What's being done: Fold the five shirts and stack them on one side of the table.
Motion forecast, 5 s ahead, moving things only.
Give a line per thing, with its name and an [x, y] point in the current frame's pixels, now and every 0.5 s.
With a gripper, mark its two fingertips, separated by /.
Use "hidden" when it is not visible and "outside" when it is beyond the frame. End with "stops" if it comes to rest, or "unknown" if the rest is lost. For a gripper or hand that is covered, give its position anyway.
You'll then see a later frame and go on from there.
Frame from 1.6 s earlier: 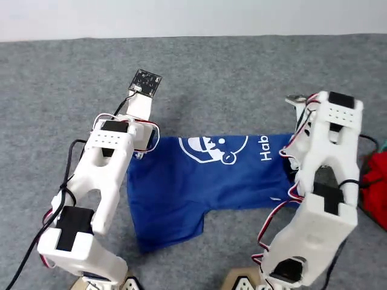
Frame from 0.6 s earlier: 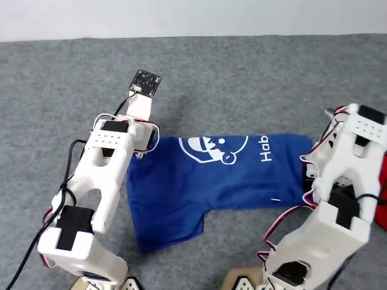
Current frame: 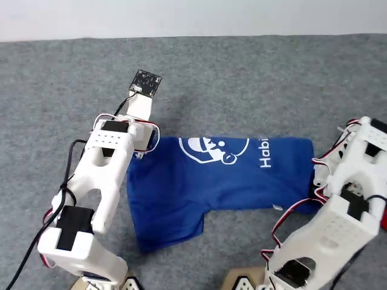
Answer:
left gripper: [139, 159]/[145, 152] [129, 149]/[137, 143] [119, 139]/[129, 134] [29, 160]/[38, 153] [1, 183]/[8, 177] outside outside outside outside outside outside
right gripper: [320, 199]/[313, 194] [310, 186]/[303, 181] [300, 173]/[293, 167] [236, 185]/[230, 185] [192, 221]/[189, 213] [184, 233]/[183, 217] [180, 238]/[181, 220] [178, 237]/[180, 221] [177, 239]/[178, 227] [176, 240]/[177, 232] [173, 236]/[173, 231]

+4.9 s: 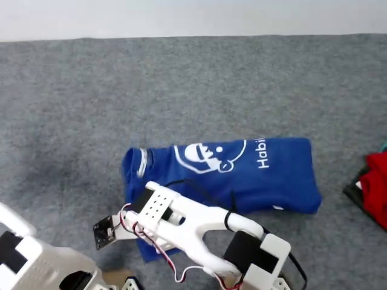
blue printed T-shirt: [215, 188] [217, 187] [219, 185] [221, 180] [222, 177] [222, 175] [223, 173] [226, 170] [229, 166] stops
left gripper: outside outside outside outside outside [1, 199]/[8, 193] [2, 197]/[9, 191] [3, 196]/[10, 190] [3, 196]/[10, 190] [9, 192]/[16, 186] [24, 182]/[31, 176]
right gripper: [172, 239]/[173, 234] [174, 224]/[174, 220] [175, 210]/[175, 205] [171, 188]/[172, 183] [174, 177]/[174, 172] [178, 164]/[178, 159] [173, 166]/[174, 162] [174, 162]/[175, 158] [184, 144]/[185, 139] [186, 141]/[188, 135] [194, 137]/[197, 132]

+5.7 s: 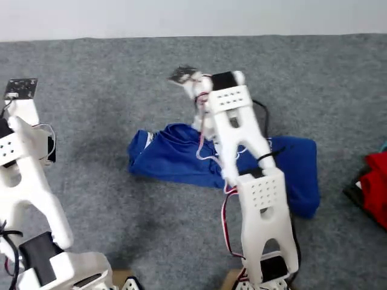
left gripper: [45, 169]/[51, 162] [45, 170]/[52, 163] [46, 171]/[52, 165] [44, 170]/[51, 164] [44, 169]/[50, 163] [44, 169]/[50, 163] [44, 169]/[50, 163] [45, 169]/[52, 163] [47, 168]/[53, 162] [49, 166]/[55, 159] [51, 163]/[57, 156]
right gripper: [206, 132]/[209, 127] [206, 136]/[209, 132] [206, 140]/[210, 137] [190, 150]/[194, 146] [176, 158]/[180, 154] [181, 152]/[185, 149] [226, 134]/[230, 130] [248, 134]/[252, 130] [263, 139]/[267, 136] [227, 143]/[232, 139] [180, 147]/[184, 143]

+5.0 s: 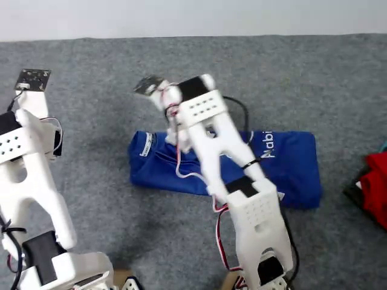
right gripper: [180, 147]/[184, 143] [183, 148]/[187, 143] [184, 149]/[189, 145] [185, 152]/[190, 148] [187, 146]/[191, 141] [170, 157]/[175, 153] [166, 158]/[170, 154] [165, 155]/[170, 151] [170, 152]/[174, 147] [168, 154]/[173, 149] [163, 160]/[167, 155]

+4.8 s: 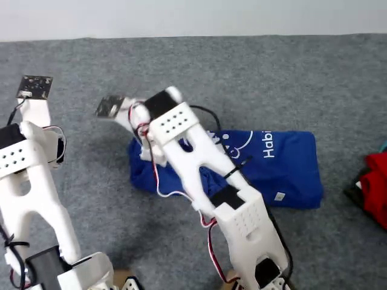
blue printed T-shirt: [227, 166] [227, 166] [228, 165] [228, 165] [228, 165] [228, 165] [228, 165] [225, 165] [215, 163] [192, 164] [183, 163]
left gripper: [53, 169]/[60, 163] [53, 169]/[60, 163] [53, 169]/[60, 163] [54, 173]/[61, 167] [37, 189]/[44, 182] [20, 203]/[28, 196] [10, 211]/[18, 205] stops
right gripper: [156, 161]/[160, 157] [172, 157]/[177, 153] [177, 148]/[181, 144] [189, 125]/[193, 121] [247, 143]/[259, 140] [293, 157]/[312, 156] [289, 162]/[313, 163] [290, 158]/[299, 158] [268, 140]/[274, 139] [204, 146]/[209, 143] [171, 155]/[176, 151]

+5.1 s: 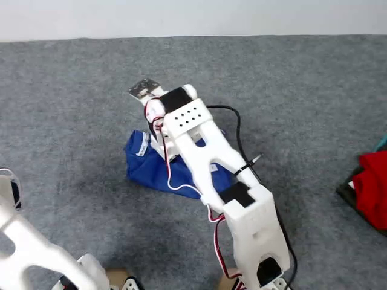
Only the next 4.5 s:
blue printed T-shirt: [182, 163] [177, 162] [174, 161] [173, 160] [173, 160] [173, 160] [173, 160] [172, 160] stops
right gripper: [166, 157]/[171, 153] [152, 152]/[157, 149] [139, 161]/[146, 153] [152, 151]/[160, 144] [171, 136]/[180, 130] [160, 149]/[172, 141] [151, 161]/[157, 154] [132, 177]/[138, 171] [129, 186]/[135, 180] [148, 172]/[156, 163]

